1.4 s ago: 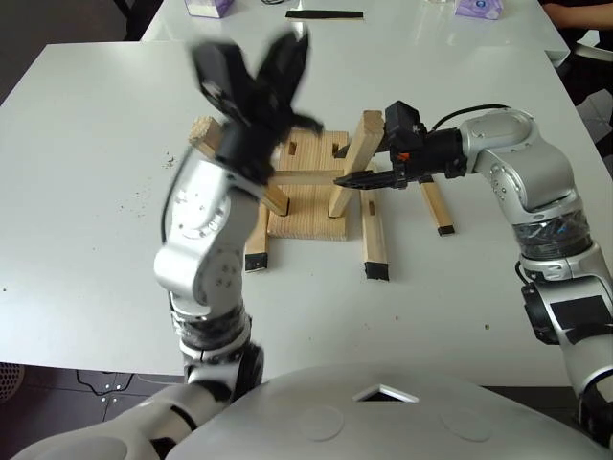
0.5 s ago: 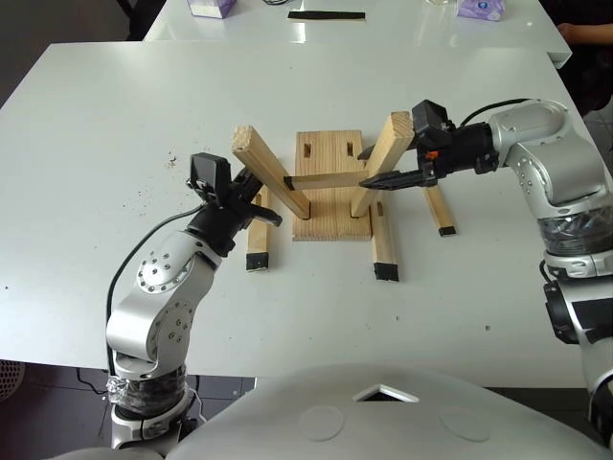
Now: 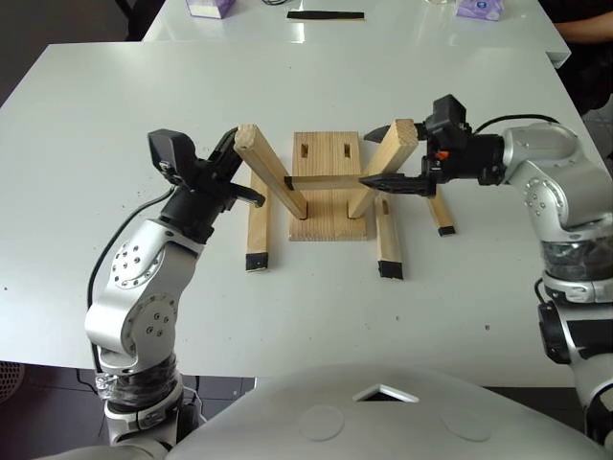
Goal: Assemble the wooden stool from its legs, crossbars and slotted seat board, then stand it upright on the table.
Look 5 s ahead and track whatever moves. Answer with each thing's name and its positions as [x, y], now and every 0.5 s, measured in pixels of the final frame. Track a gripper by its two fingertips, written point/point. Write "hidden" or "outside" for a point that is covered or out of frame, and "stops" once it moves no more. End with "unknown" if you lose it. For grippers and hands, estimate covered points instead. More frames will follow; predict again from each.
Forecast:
left gripper: [236, 127]/[241, 130] [203, 136]/[209, 138] [171, 145]/[177, 146] [189, 152]/[194, 154] [241, 159]/[246, 161] [206, 47]/[213, 48] [261, 4]/[267, 6] [285, 29]/[291, 32] [226, 46]/[232, 48] [241, 146]/[244, 148] [276, 208]/[278, 211]
right gripper: [358, 179]/[363, 138] [398, 155]/[404, 131] [438, 131]/[444, 124] [431, 135]/[437, 133] [394, 157]/[398, 153] [380, 35]/[386, 31] [344, 1]/[350, 0] [332, 56]/[337, 51] [361, 56]/[365, 50] [365, 117]/[368, 113] [345, 185]/[345, 182]

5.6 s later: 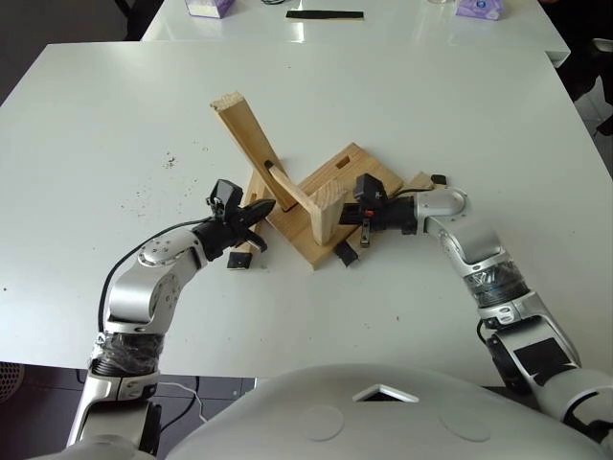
wooden seat board with two legs and crossbar: [308, 191] [308, 196] [308, 197] [306, 196] [306, 188] [314, 169] [339, 165] [352, 170] [350, 170] [344, 166] [341, 163]
slotted wooden leg: [251, 211] [248, 212] [247, 212] [246, 211] [243, 208] [240, 205] stops
slotted wooden leg: [385, 218] [392, 231] [393, 232] [393, 235] [396, 253] [393, 270] [394, 275] [395, 281] stops
short wooden crossbar with black ends: [443, 205] [452, 208] [451, 208] [454, 209] [464, 211] stops
left gripper: [273, 199]/[276, 202] [277, 198]/[280, 201] [297, 248]/[300, 251] [309, 276]/[311, 280] [302, 253]/[305, 256] [292, 218]/[295, 221] [299, 204]/[302, 207] [290, 208]/[293, 211] [299, 213]/[302, 216] [299, 208]/[301, 211] [250, 176]/[254, 178]
right gripper: [326, 217]/[326, 213] [323, 205]/[323, 202] [352, 170]/[353, 167] [352, 176]/[352, 173] [359, 195]/[360, 192] [358, 209]/[358, 206] [346, 225]/[346, 222] [379, 208]/[380, 206] [382, 203]/[383, 200] [382, 190]/[383, 187] [419, 173]/[424, 169]

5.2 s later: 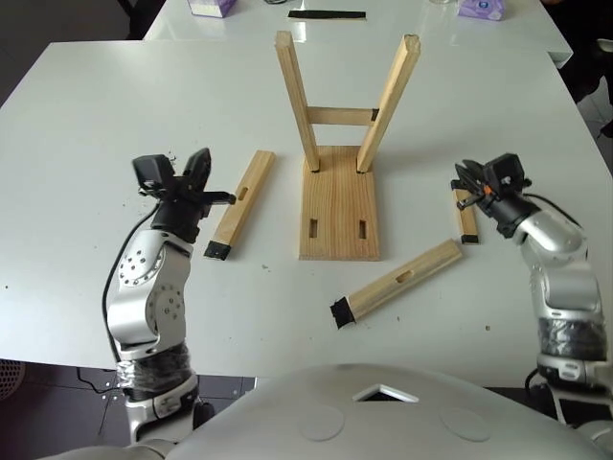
short wooden crossbar with black ends: [464, 211] [464, 211] [462, 211] [460, 211] [477, 148] [422, 48] [363, 27] [336, 66] [323, 105] [326, 117] [307, 136]
left gripper: [204, 149]/[209, 149] [156, 147]/[160, 147] [169, 158]/[173, 158] [169, 162]/[173, 162] [160, 139]/[165, 139] [177, 49]/[189, 49] [240, 0]/[256, 8] [299, 18]/[316, 27] [315, 43]/[329, 46] [314, 52]/[323, 55] [293, 79]/[301, 85]
right gripper: [456, 165]/[465, 160] [446, 215]/[475, 208] [452, 213]/[481, 206] [456, 223]/[478, 217] [470, 166]/[491, 164] [416, 69]/[434, 66] [371, 64]/[384, 55] [361, 119]/[369, 105] [355, 154]/[361, 138] [363, 149]/[362, 136] [368, 144]/[366, 133]

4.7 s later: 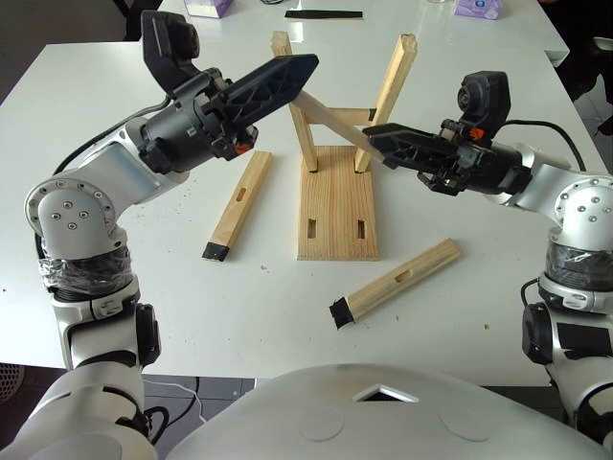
slotted wooden leg: [239, 205] [246, 206] [253, 208] [261, 209] [264, 209] stops
short wooden crossbar with black ends: [329, 118] [292, 148] [256, 178] [220, 208] [235, 178] [239, 174] [243, 177] [243, 183] [249, 181] [253, 180] [255, 178]
left gripper: [310, 55]/[319, 58] [282, 96]/[290, 103] [253, 137]/[260, 147] [224, 178]/[231, 192] [239, 149]/[245, 165] [242, 147]/[248, 162] [250, 150]/[255, 166] [251, 159]/[255, 174] [261, 160]/[263, 176] [245, 158]/[252, 175] [190, 151]/[211, 172]
right gripper: [368, 140]/[363, 129] [368, 146]/[368, 135] [368, 153]/[373, 140] [369, 159]/[378, 146] [360, 160]/[371, 146] [358, 162]/[370, 148] [354, 163]/[366, 149] [351, 167]/[363, 152] [347, 173]/[359, 160] [349, 179]/[361, 168] [359, 185]/[373, 176]

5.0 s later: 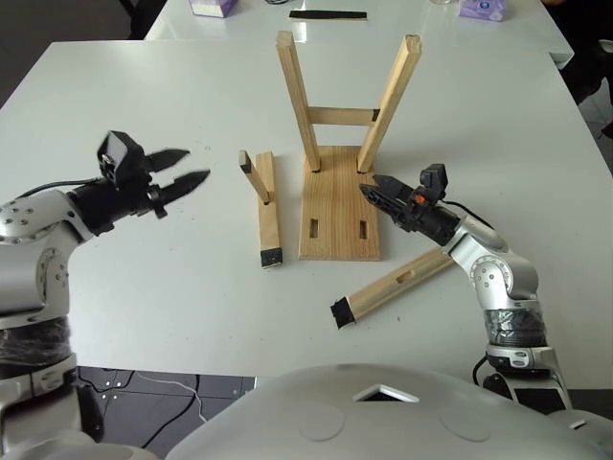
slotted wooden leg: [267, 210] [267, 210] [267, 210] [267, 210] [267, 210] [267, 210] [267, 210] [270, 206] [209, 123] [239, 30] [336, 64]
short wooden crossbar with black ends: [255, 178] [253, 179] [252, 179] [252, 179] [252, 179] [252, 179] [252, 179] [259, 175] [167, 88] hidden [257, 10]
left gripper: [190, 151]/[211, 172] [183, 81]/[212, 84] [181, 33]/[214, 22] [193, 75]/[223, 63] [175, 205]/[201, 197] [224, 226]/[251, 220] [258, 229]/[284, 226] [258, 229]/[278, 227] [194, 158]/[221, 153] [220, 71]/[243, 72] [285, 115]/[312, 137]
right gripper: [359, 185]/[373, 176] [357, 175]/[371, 166] [355, 168]/[370, 159] [355, 173]/[369, 165] [360, 183]/[374, 177] [362, 188]/[377, 181] [362, 193]/[377, 185] [361, 189]/[377, 182] [366, 165]/[383, 158] [368, 94]/[376, 81] [375, 48]/[367, 30]

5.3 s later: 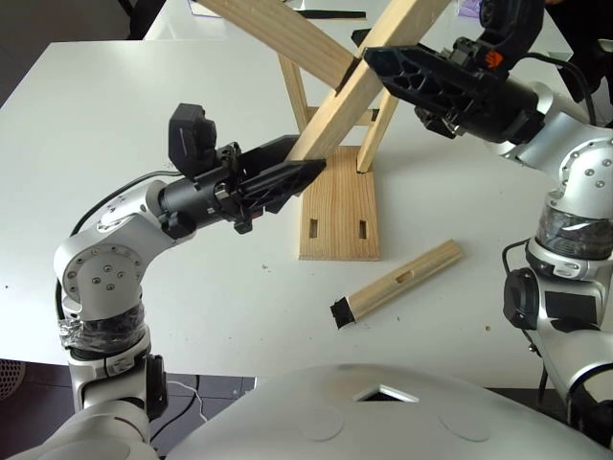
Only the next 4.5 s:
wooden seat board with two legs and crossbar: [340, 163] [340, 163] [340, 163] [340, 163] [340, 163] [340, 163] [341, 161] [341, 158] [326, 149] [324, 144]
slotted wooden leg: [362, 84] [371, 98] [380, 98] [403, 103] [427, 109] [430, 145] [419, 170] [402, 175] [380, 176] [375, 171]
short wooden crossbar with black ends: [265, 23] [275, 35] [279, 41] [313, 65] [347, 88] [357, 140] [351, 174] [339, 184] [319, 186] [316, 176]
left gripper: [300, 135]/[326, 162] [306, 144]/[331, 172] [307, 144]/[331, 173] [246, 145]/[268, 157] [184, 145]/[205, 140] [161, 136]/[180, 121] [169, 132]/[185, 117] [185, 136]/[203, 122] [206, 146]/[226, 134] [201, 150]/[220, 138]
right gripper: [364, 51]/[352, 34] [357, 54]/[347, 39] [363, 66]/[351, 49] [378, 89]/[374, 68] [393, 112]/[397, 88] [395, 158]/[399, 132] [386, 186]/[387, 160] [374, 194]/[373, 169] [351, 196]/[351, 170] [349, 194]/[355, 161]

